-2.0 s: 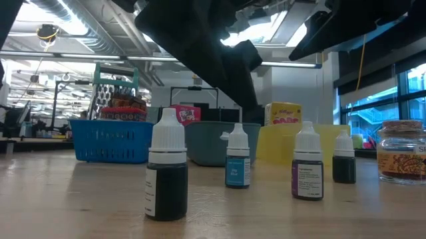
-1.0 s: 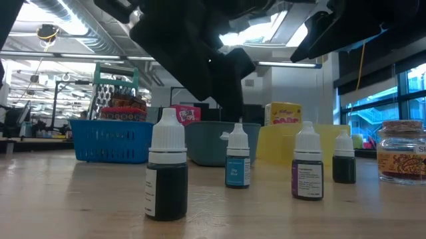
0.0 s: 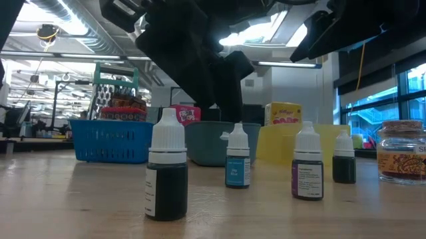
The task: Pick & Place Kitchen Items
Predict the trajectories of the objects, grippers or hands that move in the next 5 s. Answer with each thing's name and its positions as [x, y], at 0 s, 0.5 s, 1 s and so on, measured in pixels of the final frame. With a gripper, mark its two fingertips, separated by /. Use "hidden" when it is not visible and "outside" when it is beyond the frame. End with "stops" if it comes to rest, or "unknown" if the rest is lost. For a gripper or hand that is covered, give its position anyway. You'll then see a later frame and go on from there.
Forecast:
robot's left gripper: [239, 120]/[210, 107] [255, 118]/[229, 106] [260, 121]/[233, 107] [260, 120]/[233, 106] [261, 134]/[233, 119] [248, 145]/[223, 133] [250, 144]/[225, 129] [260, 137]/[235, 119] [259, 143]/[234, 125] [259, 142]/[235, 125] [256, 139]/[239, 127]
robot's right gripper: [308, 57]/[292, 61] [313, 57]/[294, 62] [311, 55]/[292, 60] [310, 55]/[292, 60] [311, 52]/[291, 58] [310, 47]/[290, 55] [308, 43]/[288, 52] [309, 42]/[288, 51] [313, 36]/[290, 46] stops

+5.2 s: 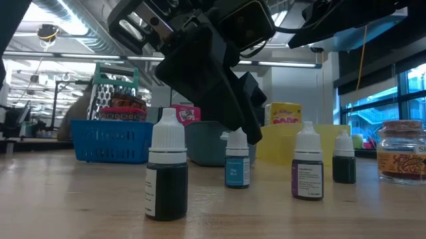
dropper bottle with blue label: [237, 157] [237, 157] [238, 157] [238, 157] [238, 157] [237, 157] [239, 140] [226, 89] [218, 81] [209, 107] [206, 116]
robot's left gripper: [256, 139]/[239, 127] [256, 136]/[238, 124] [259, 138]/[243, 128] [260, 147]/[243, 138] [258, 148]/[241, 140] [254, 146]/[245, 142] [252, 141]/[247, 138] [239, 80]/[236, 78] [228, 61]/[229, 60] [215, 105]/[217, 105] [207, 115]/[209, 115]
robot's right gripper: [313, 36]/[290, 46] [313, 35]/[290, 46] [316, 34]/[291, 46] [316, 33]/[291, 46] [312, 27]/[288, 41] [312, 28]/[288, 41] [320, 19]/[291, 33] outside outside outside outside

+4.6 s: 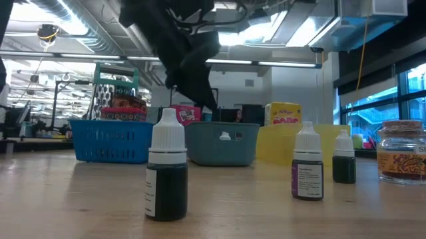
robot's left gripper: [213, 109]/[215, 108] [210, 112]/[212, 112] [204, 121]/[206, 121] [204, 124]/[206, 124] [202, 127]/[205, 127] [203, 129]/[205, 129] [203, 131]/[206, 131] [204, 132]/[207, 131] [205, 132]/[208, 132] [205, 132]/[210, 130] [214, 124]/[219, 122]

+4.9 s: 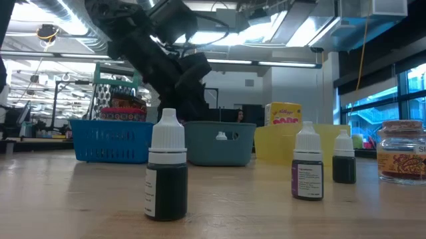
robot's left gripper: [210, 128]/[214, 126] [223, 111]/[227, 108] [240, 92]/[244, 86] [239, 92]/[247, 83] [244, 87]/[252, 77] stops

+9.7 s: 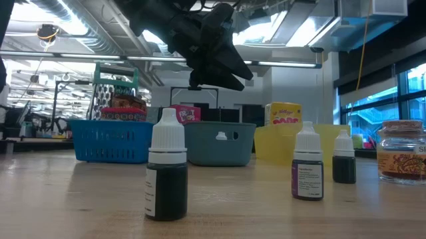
robot's left gripper: [244, 87]/[251, 77] [244, 87]/[251, 77] [244, 87]/[251, 77] [244, 87]/[251, 77] [244, 87]/[251, 77] [244, 87]/[251, 77] [244, 87]/[251, 77] [246, 84]/[254, 74] [254, 71]/[261, 60] [261, 35]/[264, 20] [245, 43]/[248, 26]

